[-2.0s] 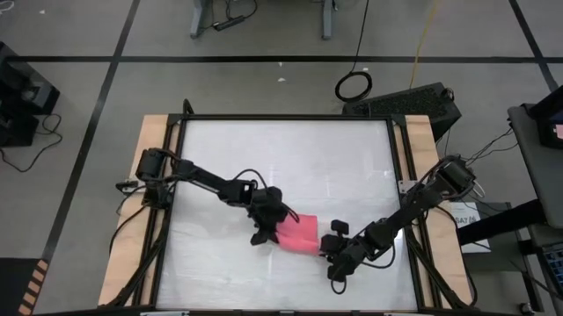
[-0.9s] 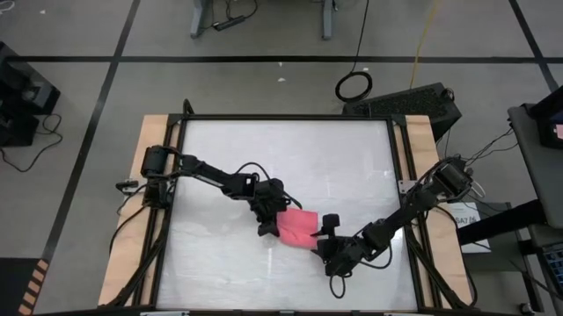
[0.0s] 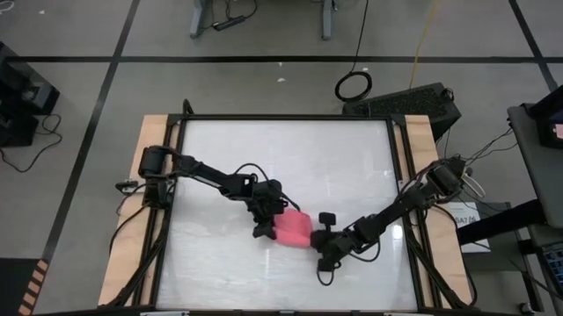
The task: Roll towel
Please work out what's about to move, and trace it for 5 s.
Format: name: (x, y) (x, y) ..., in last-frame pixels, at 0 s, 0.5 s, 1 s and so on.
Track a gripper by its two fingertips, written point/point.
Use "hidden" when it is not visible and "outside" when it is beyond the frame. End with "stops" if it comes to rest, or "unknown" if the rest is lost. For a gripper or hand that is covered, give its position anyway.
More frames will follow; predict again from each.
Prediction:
robot's right gripper: (310, 242)/(310, 242) (307, 248)/(307, 248) (305, 250)/(305, 249) (304, 252)/(304, 251) (310, 251)/(310, 236) (307, 242)/(308, 227) (305, 245)/(304, 231) (305, 240)/(304, 227) (304, 236)/(304, 235) (304, 243)/(304, 243) (299, 241)/(299, 241)

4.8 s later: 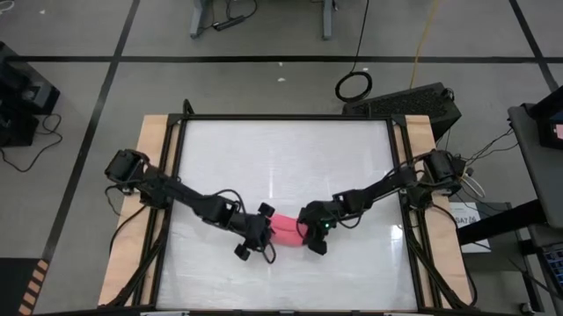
robot's left gripper: (276, 233)/(270, 243) (268, 227)/(263, 237) (272, 226)/(269, 234) (266, 235)/(266, 237) (262, 238)/(262, 240) (266, 234)/(266, 235) (271, 228)/(269, 233) (275, 220)/(272, 231) (277, 211)/(275, 221) (284, 205)/(282, 216) (286, 222)/(283, 233)
robot's right gripper: (303, 242)/(303, 242) (296, 240)/(296, 240) (295, 242)/(295, 241) (300, 248)/(301, 239) (298, 246)/(298, 235) (294, 239)/(294, 234) (299, 247)/(299, 246) (303, 252)/(303, 251) stops

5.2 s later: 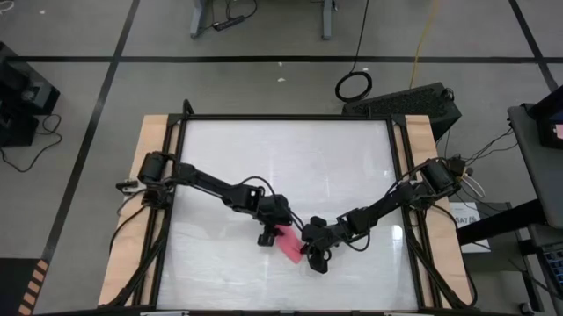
robot's left gripper: (284, 225)/(282, 235) (286, 219)/(283, 230) (266, 177)/(265, 190) (230, 157)/(232, 167) (219, 165)/(223, 173) (215, 167)/(218, 173) stops
robot's right gripper: (302, 250)/(303, 250) (302, 251)/(302, 246) (325, 217)/(324, 205) (372, 178)/(372, 169) (375, 167)/(377, 161) (359, 179)/(361, 174) stops

